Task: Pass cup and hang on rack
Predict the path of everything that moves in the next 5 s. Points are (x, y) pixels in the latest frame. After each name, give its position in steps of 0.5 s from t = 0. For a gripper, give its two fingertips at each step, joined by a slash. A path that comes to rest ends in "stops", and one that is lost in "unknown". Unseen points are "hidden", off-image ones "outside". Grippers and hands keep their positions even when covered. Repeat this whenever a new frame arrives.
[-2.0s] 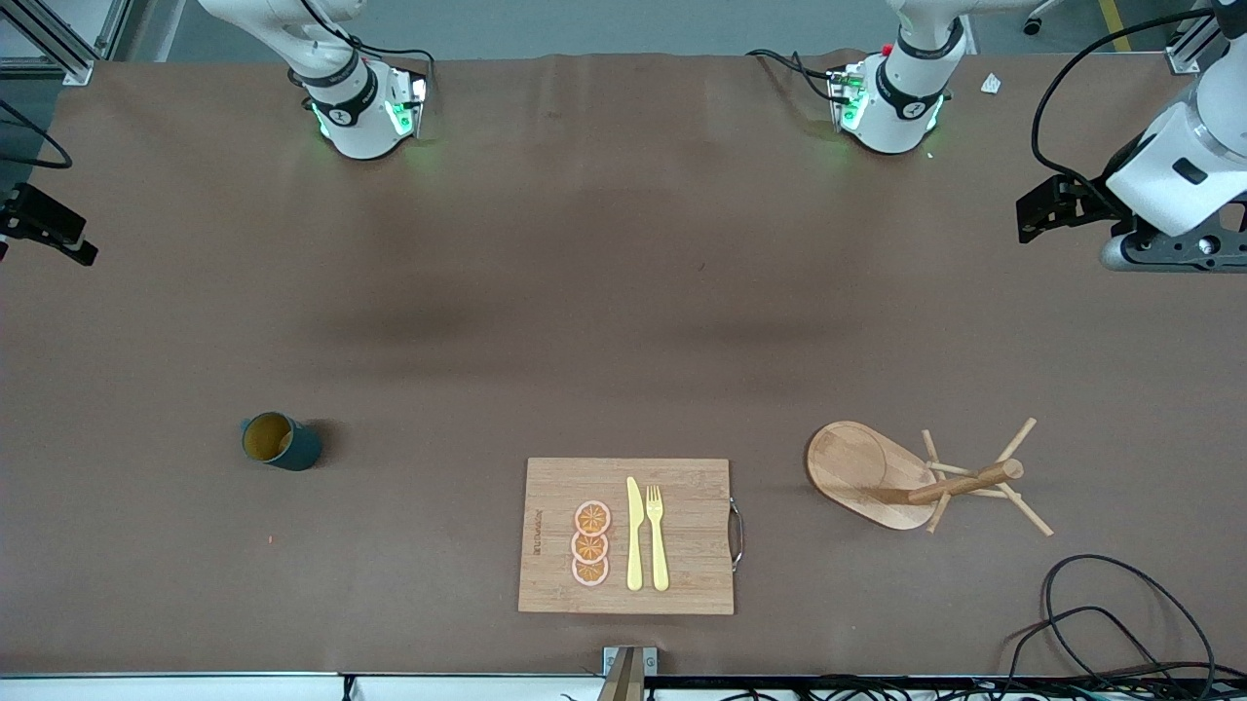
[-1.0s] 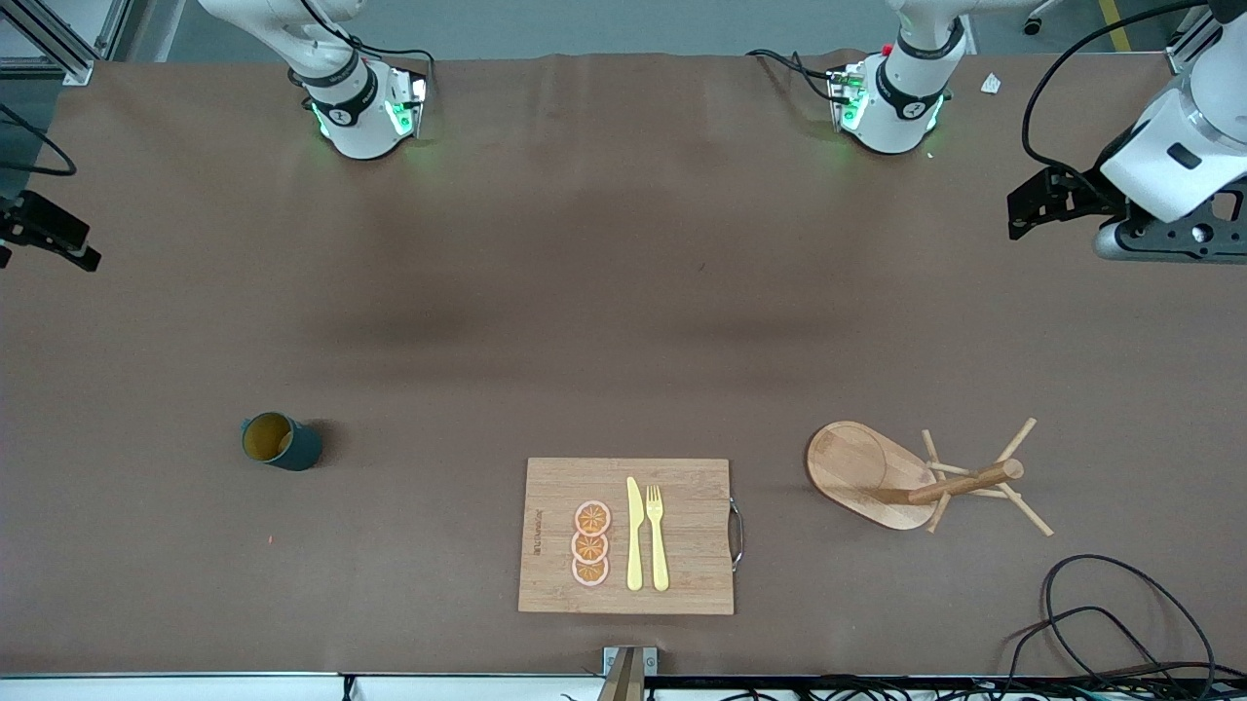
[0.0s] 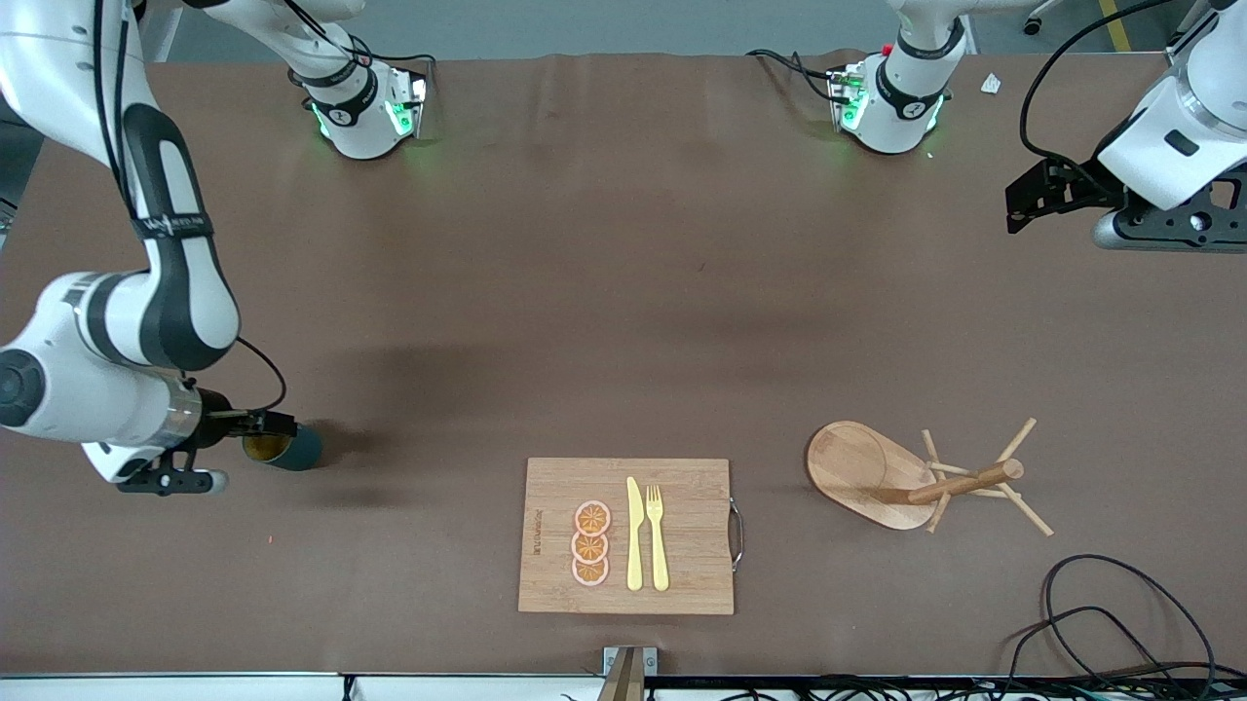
dark teal cup: (281, 440) (281, 440) (285, 443) (341, 444) (504, 403) (609, 378) (671, 363) (694, 358) stops
robot's left gripper: (1013, 227)/(1097, 230) (1013, 227)/(1097, 230) (1014, 236)/(1099, 240) (1014, 237)/(1099, 241) (1018, 239)/(1103, 241) (1018, 239)/(1102, 241) (1017, 238)/(1101, 241) (1017, 238)/(1101, 241) (1009, 239)/(1093, 243) (960, 254)/(1040, 246) (918, 275)/(992, 257)
robot's right gripper: (235, 429)/(290, 429) (262, 446)/(311, 448) (289, 453)/(297, 454) (339, 451)/(342, 451) (494, 414)/(497, 415) (665, 357)/(668, 357) (707, 361)/(710, 361) (671, 368)/(709, 385) (440, 476)/(501, 490) (166, 498)/(231, 509) (26, 427)/(97, 436)

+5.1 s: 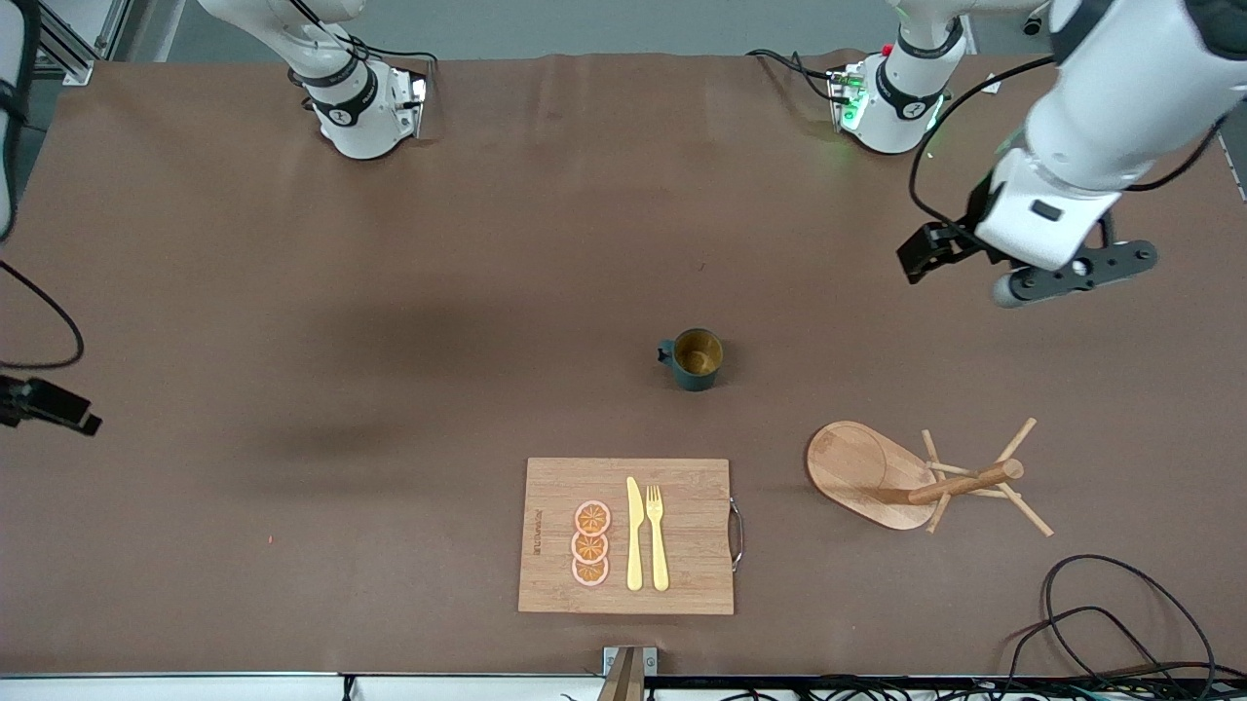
robot's left gripper: (910, 276)/(985, 257) (810, 279)/(878, 247) (709, 279)/(765, 238) (628, 298)/(674, 260) (629, 321)/(661, 281) (641, 331)/(664, 293) (642, 353)/(665, 315) (647, 352)/(666, 319) (654, 353)/(670, 324) (660, 347)/(668, 332) (663, 348)/(668, 338)
robot's right gripper: (19, 417)/(90, 426) outside/(68, 350) (1, 288)/(83, 292) (9, 267)/(93, 274) stops

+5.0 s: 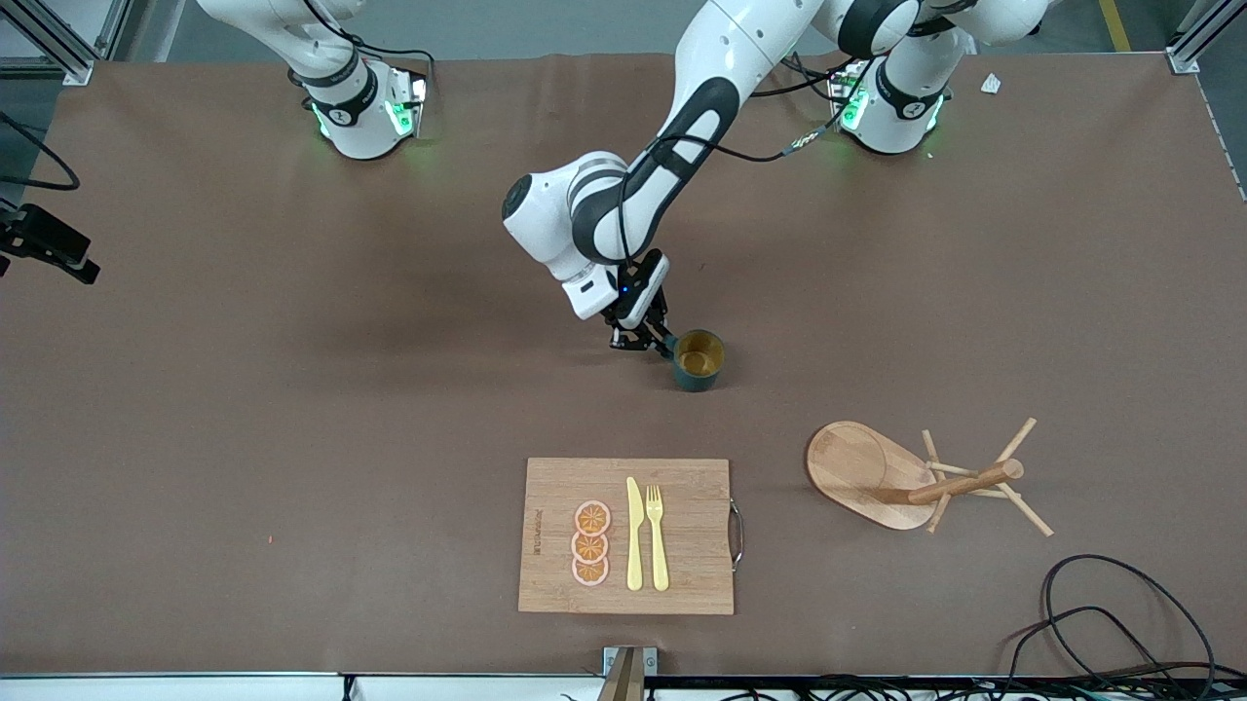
dark teal cup: (696, 358) (711, 366) (751, 375) (789, 385) (837, 409) (884, 434) (907, 447) (897, 453) (910, 465) (923, 473) (928, 475)
robot's left gripper: (663, 348)/(668, 338) (670, 352)/(675, 341) (726, 353)/(731, 340) (745, 347)/(749, 332) (787, 360)/(789, 344) (919, 417)/(918, 400) (941, 436)/(939, 420) (935, 444)/(933, 428) (949, 457)/(946, 441) (959, 463)/(956, 448) (963, 465)/(960, 450)

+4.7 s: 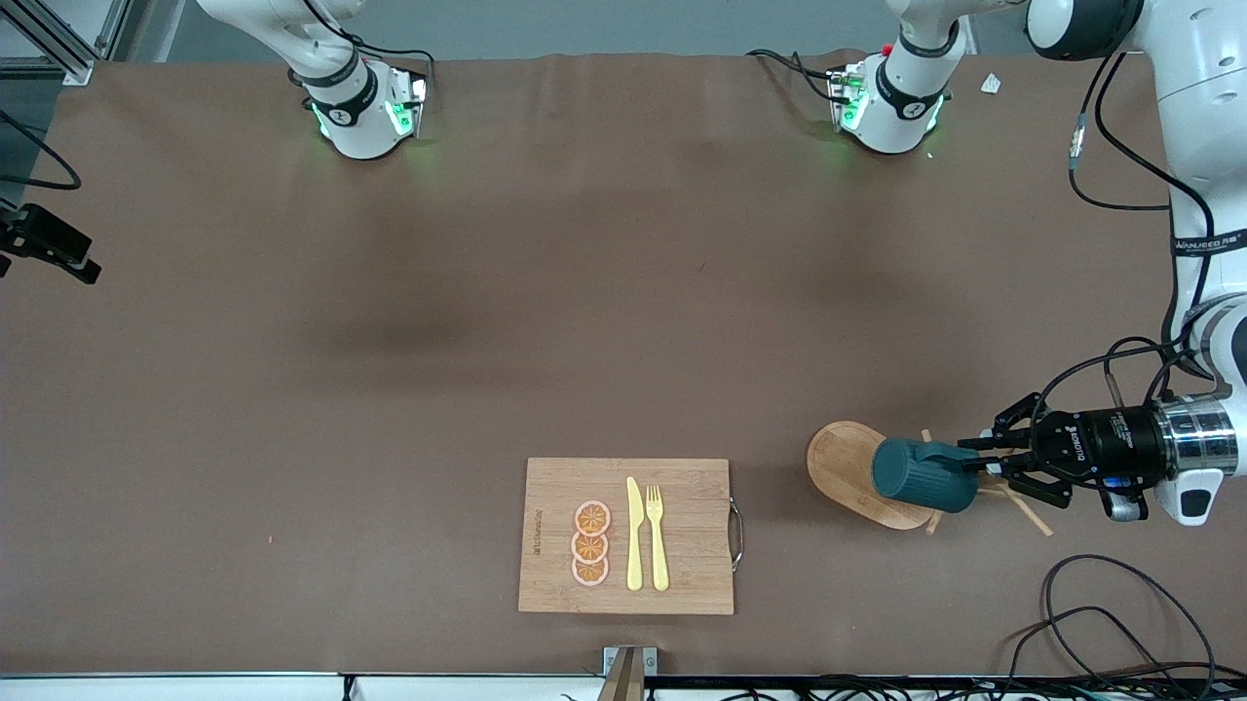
robot's left gripper: (964, 464)/(961, 449) (966, 464)/(963, 450) (973, 466)/(970, 451) (980, 483)/(970, 434) (988, 437)/(992, 376) (931, 325)/(977, 279) (908, 298)/(979, 272) (924, 298)/(1001, 279) (933, 286)/(1012, 269) (996, 252)/(1082, 249) (990, 215)/(1074, 218)

